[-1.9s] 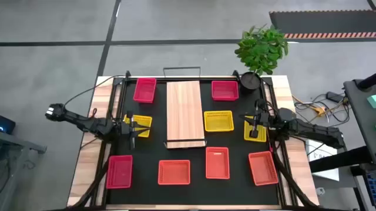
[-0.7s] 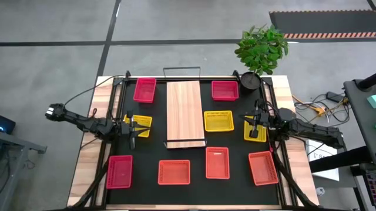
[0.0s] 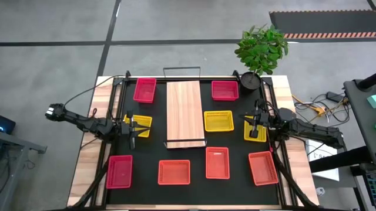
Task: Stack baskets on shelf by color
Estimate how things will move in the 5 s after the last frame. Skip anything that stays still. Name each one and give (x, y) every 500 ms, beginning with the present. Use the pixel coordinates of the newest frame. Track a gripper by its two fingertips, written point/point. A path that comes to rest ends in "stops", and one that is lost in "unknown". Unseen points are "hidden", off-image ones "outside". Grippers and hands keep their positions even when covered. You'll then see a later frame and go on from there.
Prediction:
left gripper: (150, 128)/(150, 129) (150, 128)/(150, 129) (150, 128)/(150, 129) (150, 128)/(150, 129) (150, 128)/(150, 129) (148, 124)/(148, 125) (143, 120)/(143, 121) (141, 116)/(141, 118) (142, 114)/(142, 115) (137, 117)/(137, 121) (133, 119)/(131, 127)
right gripper: (239, 115)/(239, 117) (239, 115)/(239, 117) (239, 115)/(239, 117) (238, 117)/(238, 118) (238, 118)/(238, 119) (238, 118)/(238, 120) (238, 118)/(238, 120) (239, 117)/(239, 118) (240, 115)/(240, 117) (243, 113)/(243, 115) (247, 111)/(247, 113)

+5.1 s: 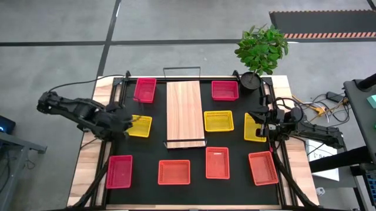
yellow plastic basket: (137, 126) (137, 126) (137, 126) (137, 125) (140, 127) (158, 112) (175, 99) (182, 96) stops
left gripper: (132, 120)/(130, 128) (137, 127)/(133, 136) (139, 130)/(136, 139) (138, 134)/(137, 136) (140, 135)/(140, 137) (154, 122)/(153, 124) (172, 109)/(172, 110) (181, 105)/(181, 107) (182, 105)/(182, 107) (180, 103)/(180, 110) (175, 102)/(175, 111)

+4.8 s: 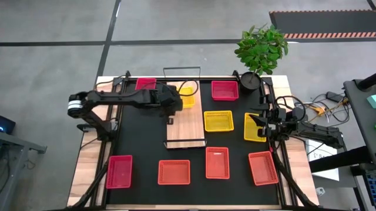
left gripper: (176, 100)/(176, 110) (174, 105)/(174, 112) (178, 101)/(178, 107) (179, 102)/(179, 106) (180, 102)/(180, 105) (181, 102)/(181, 104) (183, 101)/(183, 103) (181, 106)/(181, 107) (170, 114)/(170, 115) (158, 104)/(159, 105) (153, 104)/(154, 105)
right gripper: (250, 108)/(248, 114) (250, 108)/(248, 114) (250, 108)/(248, 114) (251, 107)/(250, 114) (252, 106)/(251, 113) (253, 105)/(252, 113) (255, 105)/(254, 113) (256, 106)/(255, 114) (246, 106)/(245, 113) (226, 94)/(224, 100) (219, 88)/(217, 98)

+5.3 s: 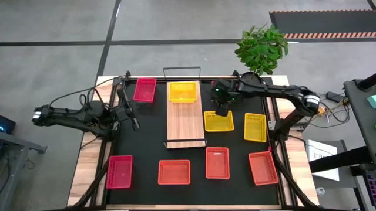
pink plastic basket: (225, 90) (225, 90) (226, 89) (226, 90) (226, 93) (218, 102) (207, 113) (193, 117) (188, 119) stops
right gripper: (220, 92)/(218, 101) (222, 94)/(221, 101) (224, 95)/(223, 100) (224, 98)/(224, 100) (224, 100)/(223, 102) (216, 110)/(216, 112) (207, 121)/(207, 123) (194, 126)/(194, 128) (189, 127)/(189, 129) (189, 127)/(189, 131) (191, 122)/(191, 128)

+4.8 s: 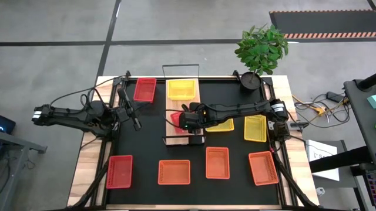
pink plastic basket: (186, 121) (187, 120) (187, 120) (187, 120) (187, 120) (187, 120) (187, 120) (186, 118) (186, 113) stops
left gripper: (150, 102)/(150, 103) (154, 105)/(154, 107) (157, 109)/(157, 110) (161, 120)/(161, 121) (164, 118)/(164, 119) (166, 115)/(166, 116) stops
right gripper: (189, 127)/(190, 133) (193, 115)/(194, 121) (197, 103)/(198, 110) (197, 106)/(198, 111) (194, 110)/(195, 113) (189, 112)/(190, 114) (187, 112)/(188, 114) (185, 110)/(186, 111) (186, 105)/(187, 107) (187, 103)/(188, 105) (193, 104)/(194, 105)

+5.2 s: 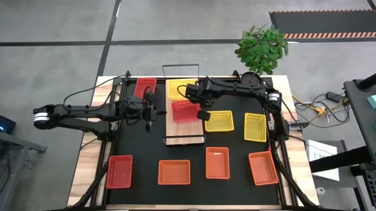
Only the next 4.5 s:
left gripper: (167, 112)/(167, 113) (167, 112)/(167, 113) (167, 112)/(167, 113) (165, 113)/(165, 114) (165, 118)/(165, 119) (169, 123)/(169, 124) (169, 115)/(169, 117) (171, 109)/(171, 110) (173, 107)/(173, 109) (174, 105)/(174, 106)
right gripper: (197, 104)/(197, 106) (196, 108)/(197, 110) (195, 108)/(195, 110) (197, 111)/(197, 113) (199, 116)/(199, 117) (202, 118)/(202, 119) stops

